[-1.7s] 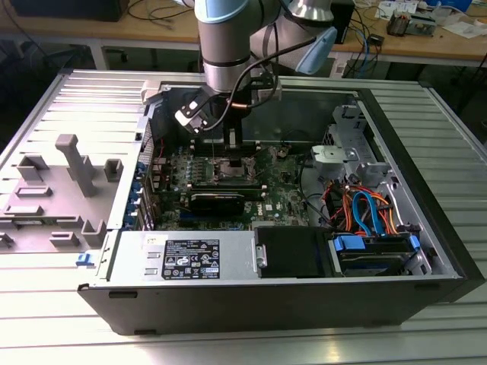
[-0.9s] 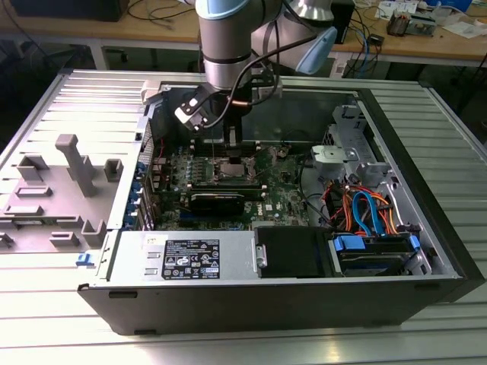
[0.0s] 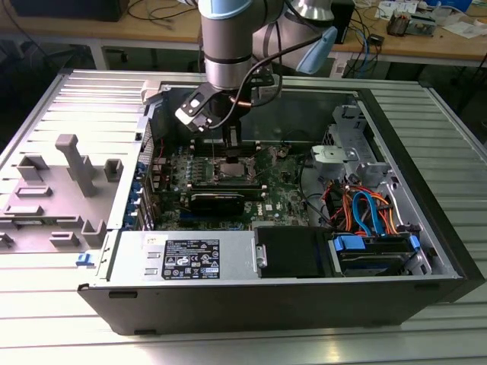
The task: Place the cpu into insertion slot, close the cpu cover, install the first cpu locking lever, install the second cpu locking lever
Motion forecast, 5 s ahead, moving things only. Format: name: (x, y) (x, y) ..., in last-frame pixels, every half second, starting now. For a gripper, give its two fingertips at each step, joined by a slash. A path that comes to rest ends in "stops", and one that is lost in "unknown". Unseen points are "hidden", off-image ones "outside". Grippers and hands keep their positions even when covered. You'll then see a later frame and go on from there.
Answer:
gripper: (233, 162)/(233, 162) (231, 160)/(231, 160) (231, 160)/(231, 160) (231, 160)/(231, 160) (231, 160)/(231, 160) (234, 160)/(234, 160) (239, 160)/(239, 160) (239, 156)/(239, 156) (244, 155)/(244, 155) (250, 155)/(250, 155) (250, 155)/(250, 155)

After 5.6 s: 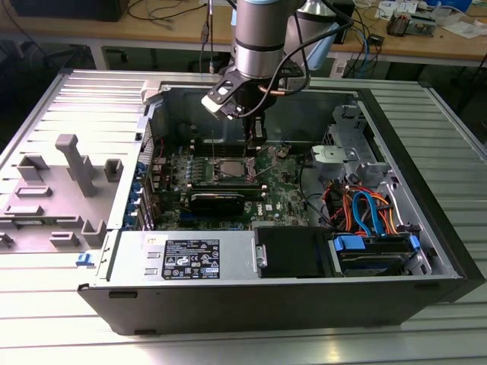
gripper: (250, 155)/(250, 155) (250, 155)/(250, 155) (251, 154)/(250, 154) (258, 152)/(258, 152) (265, 152)/(265, 152) (269, 149)/(269, 148) (275, 148)/(275, 148) (283, 148)/(283, 148) (285, 150)/(285, 149) (285, 154)/(284, 154) (284, 155)/(284, 155)

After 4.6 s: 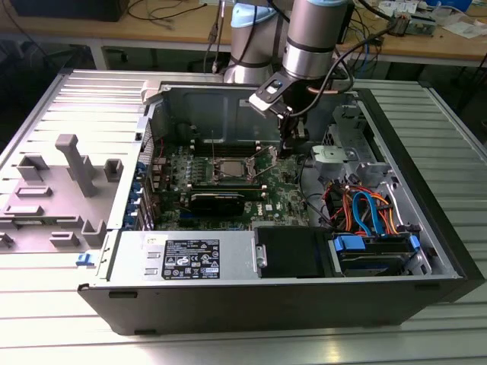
gripper: (284, 154)/(284, 154) (284, 155)/(284, 155) (281, 155)/(281, 155) (281, 155)/(281, 155) (280, 155)/(280, 155) (277, 155)/(277, 155) (275, 155)/(275, 155) stops

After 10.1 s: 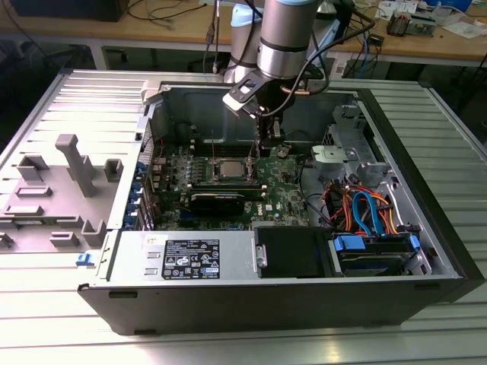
metal CPU socket cover: (253, 158) (252, 158) (251, 158) (250, 158) (250, 158) (249, 158) (247, 159) (243, 162) (239, 164) (235, 167) (232, 168)
gripper: (264, 155)/(264, 155) (262, 155)/(262, 155) (261, 155)/(261, 155) (260, 155)/(260, 155) (259, 155)/(259, 155) (259, 155)/(258, 155) (257, 155)/(257, 155) (257, 155)/(257, 155) (256, 155)/(256, 155) stops

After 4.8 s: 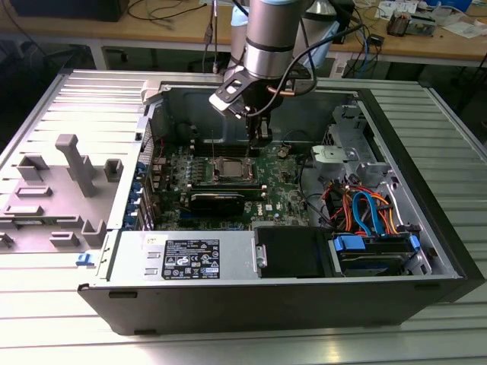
gripper: (253, 155)/(253, 155) (248, 156)/(248, 156) (238, 157)/(238, 157) (232, 158)/(232, 158) (231, 158)/(231, 158) (231, 158)/(231, 158) (231, 158)/(231, 158) (229, 158)/(229, 158) (225, 160)/(225, 160) stops

